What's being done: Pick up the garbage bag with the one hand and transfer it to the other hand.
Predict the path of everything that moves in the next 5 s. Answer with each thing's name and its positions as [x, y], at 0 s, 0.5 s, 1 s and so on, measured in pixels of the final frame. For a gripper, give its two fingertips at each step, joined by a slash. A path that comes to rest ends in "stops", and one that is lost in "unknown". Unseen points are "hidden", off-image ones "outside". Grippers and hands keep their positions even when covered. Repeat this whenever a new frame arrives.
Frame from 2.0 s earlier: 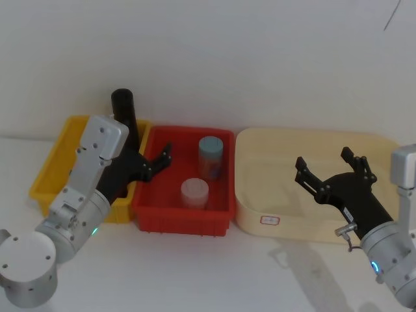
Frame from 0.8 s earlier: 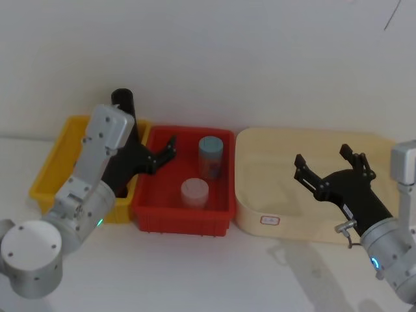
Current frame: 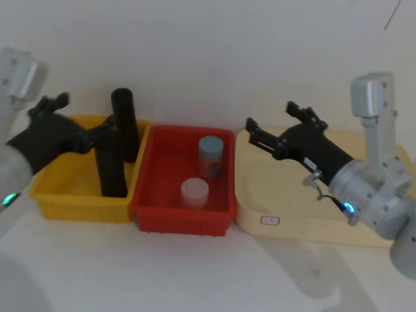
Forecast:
robot's left gripper: [71, 93]/[116, 116] [32, 126]/[75, 146] [60, 129]/[97, 150] [83, 130]/[118, 149] [103, 129]/[138, 147] [107, 130]/[142, 147] [105, 131]/[139, 148] [105, 132]/[139, 149] [105, 132]/[139, 149] [111, 134]/[135, 145] [114, 135]/[131, 144]
robot's right gripper: [247, 119]/[286, 102] [208, 111]/[246, 93] [194, 111]/[231, 91] [185, 122]/[221, 102] [181, 146]/[214, 128] [174, 168]/[205, 152] [173, 176]/[203, 162] [174, 186]/[203, 172] [175, 192]/[204, 178] [180, 191]/[200, 181] [180, 191]/[200, 182]

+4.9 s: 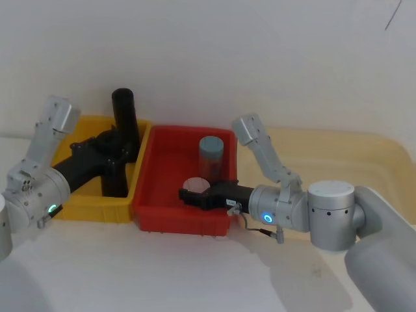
black garbage bag roll: [112, 166] [112, 143] [142, 126] [193, 113] [244, 101] [270, 102] [282, 115] [299, 123] [317, 124] [324, 124] [322, 125]
toothpick jar with pink lid: [196, 194] [196, 181] [225, 165] [273, 148] [321, 130] [358, 156] [374, 187] stops
robot's left gripper: [114, 135]/[131, 144] [112, 117]/[130, 126] [118, 54]/[139, 65] [178, 33]/[197, 43] [256, 48]/[273, 59] [283, 65]/[300, 76] [288, 79]/[304, 88] [315, 87]/[331, 96] [335, 86]/[351, 97] [340, 90]/[356, 102] [338, 92]/[354, 104]
robot's right gripper: [180, 191]/[200, 182] [179, 181]/[199, 170] [192, 135]/[214, 123] [241, 99]/[266, 87] [304, 98]/[333, 90] [343, 128]/[375, 122] [351, 140]/[393, 135] [339, 139]/[379, 131] [317, 146]/[351, 136] [302, 144]/[333, 134] [303, 140]/[334, 131]

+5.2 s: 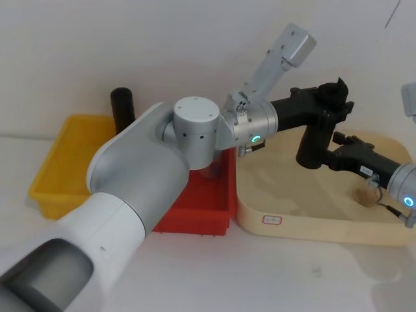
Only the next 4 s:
black garbage bag roll: [322, 125] [322, 123] [325, 123] [327, 126] [328, 131] [310, 154] [287, 183] [274, 200] [274, 200]
robot's left gripper: [338, 91]/[354, 103] [339, 89]/[355, 101] [337, 91]/[353, 103] [336, 92]/[353, 104] [335, 92]/[354, 105] [328, 87]/[360, 111] stops
robot's right gripper: [303, 141]/[333, 132] [301, 139]/[332, 131] [306, 129]/[335, 125] [312, 126]/[333, 123] [313, 125]/[334, 122] [318, 122]/[339, 120] [337, 113]/[360, 113] [347, 109]/[370, 110] [346, 108]/[377, 109]

